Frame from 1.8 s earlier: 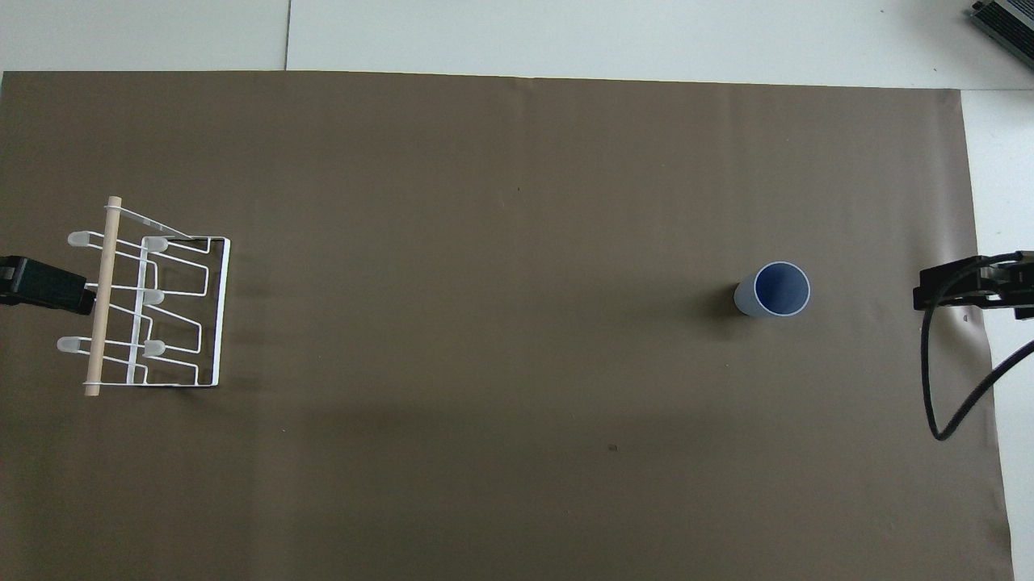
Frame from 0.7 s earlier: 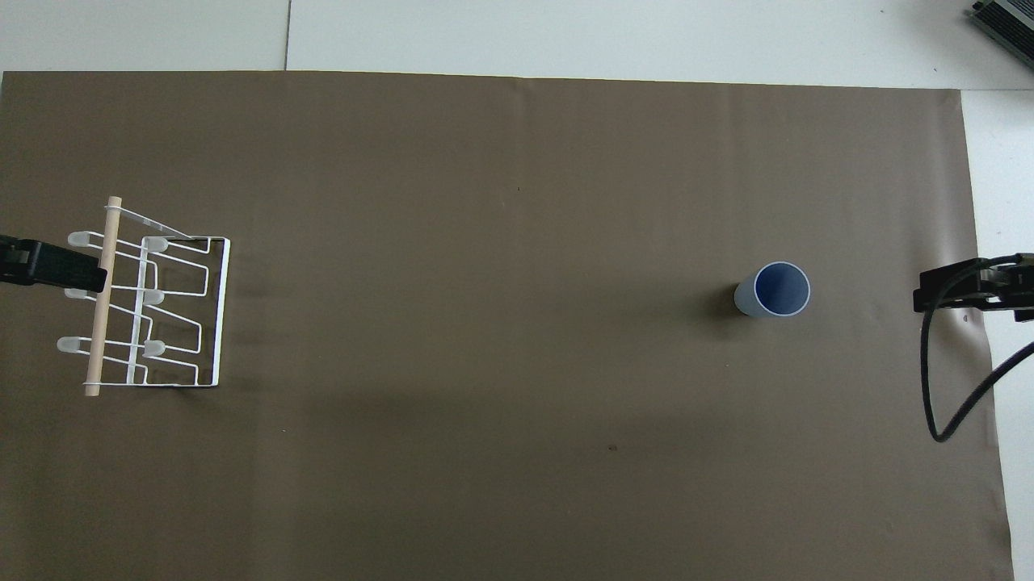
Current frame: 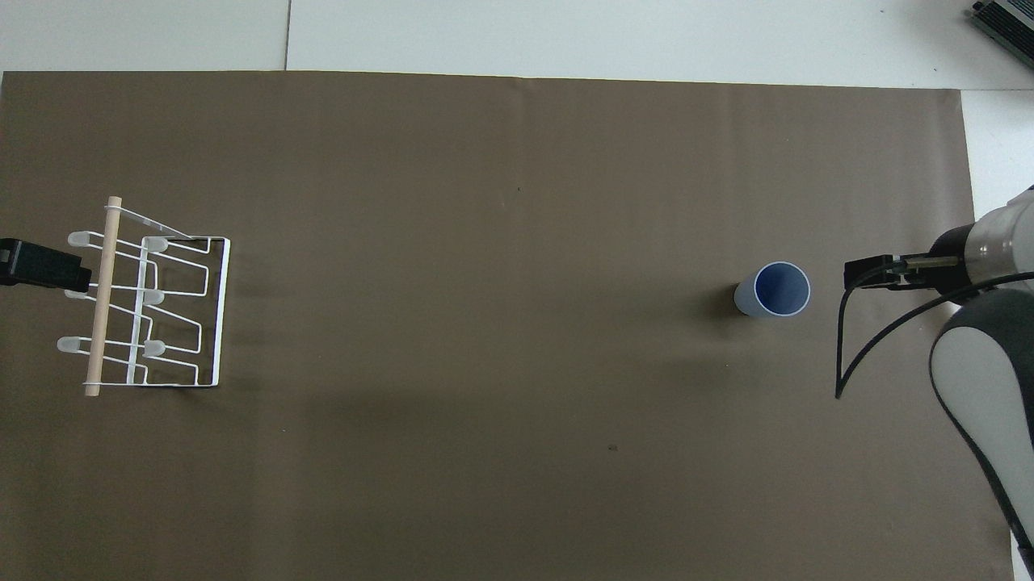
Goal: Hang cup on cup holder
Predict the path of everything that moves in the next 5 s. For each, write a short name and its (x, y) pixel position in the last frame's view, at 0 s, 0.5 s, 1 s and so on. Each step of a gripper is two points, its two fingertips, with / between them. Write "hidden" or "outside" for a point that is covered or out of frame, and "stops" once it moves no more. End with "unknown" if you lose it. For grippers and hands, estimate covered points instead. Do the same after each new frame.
blue cup: (772, 290) (772, 290) (772, 290) (772, 290) (773, 289) (737, 257) (680, 220) (598, 198) (533, 193) (479, 200) (447, 210)
robot's left gripper: (77, 279)/outside (77, 279)/outside (77, 279)/outside (77, 279)/outside (77, 279)/outside (77, 279)/outside (77, 279)/outside (27, 276)/outside (124, 242)/(48, 294) (215, 206)/(178, 298) (271, 161)/(278, 267)
robot's right gripper: (927, 279)/(850, 279) (861, 276)/(798, 278) (847, 281)/(786, 286) (822, 286)/(790, 288) (806, 281)/(802, 281) (797, 244)/(794, 244) (721, 236)/(720, 234) (631, 217)/(630, 215) (546, 218)/(546, 215) (495, 221)/(495, 218) (476, 241)/(476, 239)

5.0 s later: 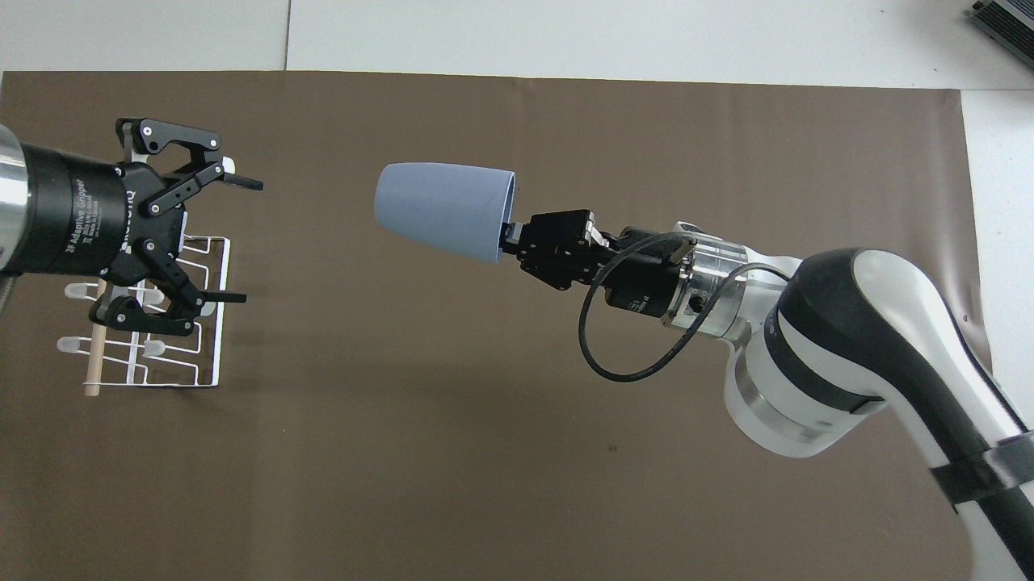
blue cup: (448, 210) (433, 234) (433, 234) (433, 234) (439, 236) (452, 241) (474, 255) (437, 253) (348, 272) (287, 283) (219, 259)
robot's left gripper: (271, 162)/(277, 267) (349, 151)/(366, 257) (383, 167)/(399, 265) (409, 180)/(422, 275) (420, 190)/(432, 280) (436, 198)/(440, 276) (461, 216)/(463, 290) (421, 205)/(422, 278) (330, 234)/(302, 293) (246, 228)/(194, 270) (215, 200)/(151, 227)
robot's right gripper: (476, 241)/(476, 239) (470, 253)/(469, 251) (470, 253)/(470, 252) (471, 253)/(470, 251) (471, 253)/(470, 251) (481, 255)/(481, 252) (491, 265)/(487, 235) (539, 286)/(516, 260) (644, 292)/(599, 280) (782, 285)/(720, 287) (875, 271)/(800, 272)

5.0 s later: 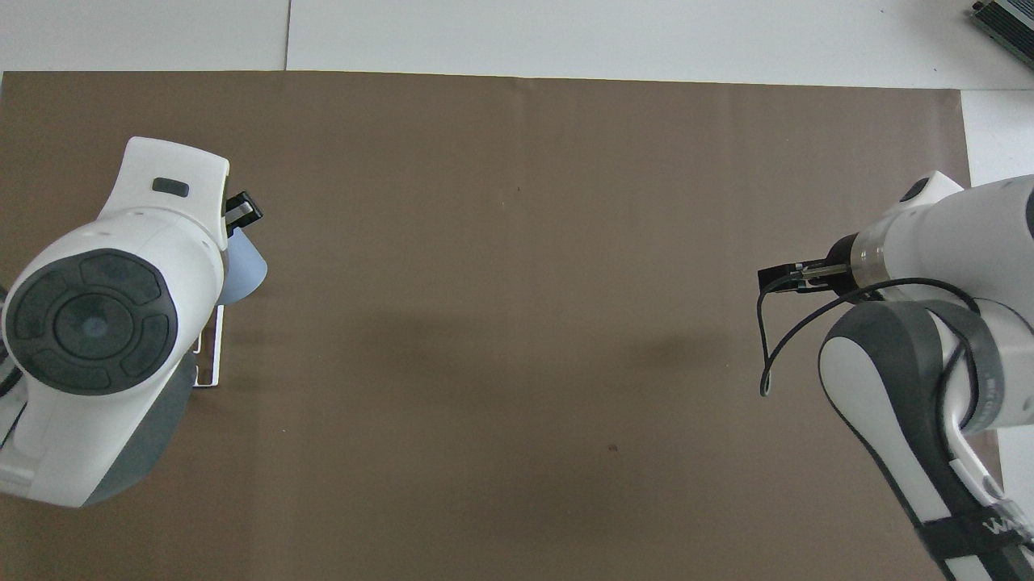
blue cup: (220, 260) (168, 216) (150, 228) (154, 226) (159, 225) (170, 238) (179, 249) (184, 253) (186, 255) hidden hidden
robot's left gripper: (215, 200)/(151, 228) (171, 195)/(109, 213) (150, 199)/(86, 213) (172, 200)/(113, 213) (174, 198)/(118, 211) (176, 202)/(118, 215) (180, 201)/(110, 217) (198, 216)/(123, 232) (259, 247)/(180, 271) (287, 276)/(201, 300) (291, 286)/(205, 302)
robot's right gripper: (874, 271)/(800, 272) (995, 263)/(904, 250) (992, 281)/(902, 265) (991, 280)/(900, 269) (986, 289)/(896, 278) (992, 292)/(900, 282) (991, 294)/(899, 283) (991, 296)/(899, 285) (991, 296)/(900, 285) (994, 296)/(902, 286) (1008, 299)/(914, 288)

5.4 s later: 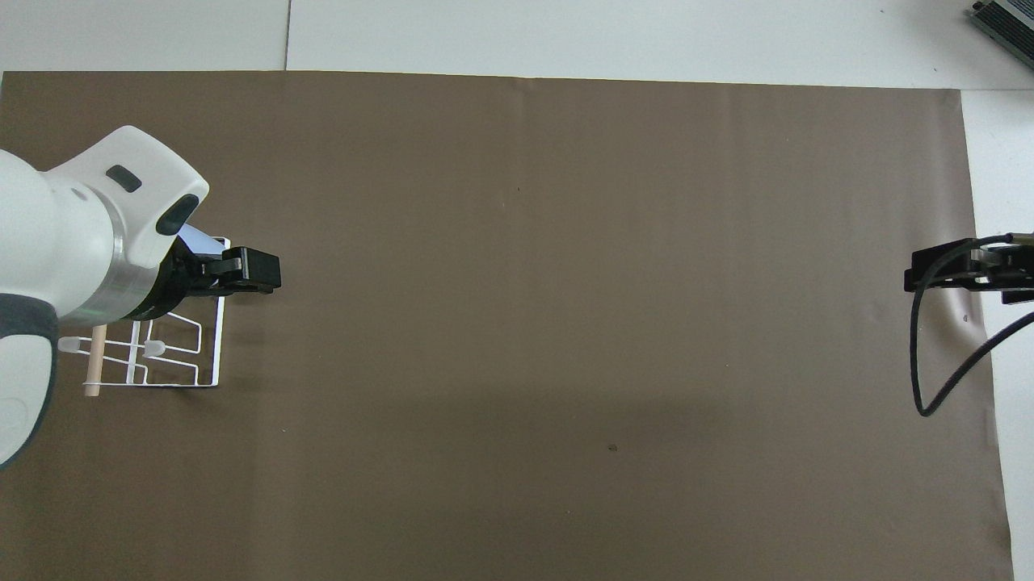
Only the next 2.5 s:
robot's left gripper: (263, 281)/(173, 293) (160, 281)/(65, 285) (78, 293)/outside (48, 278)/outside (12, 282)/outside (2, 302)/outside
robot's right gripper: (1005, 293)/(912, 281) (983, 292)/(893, 281) stops

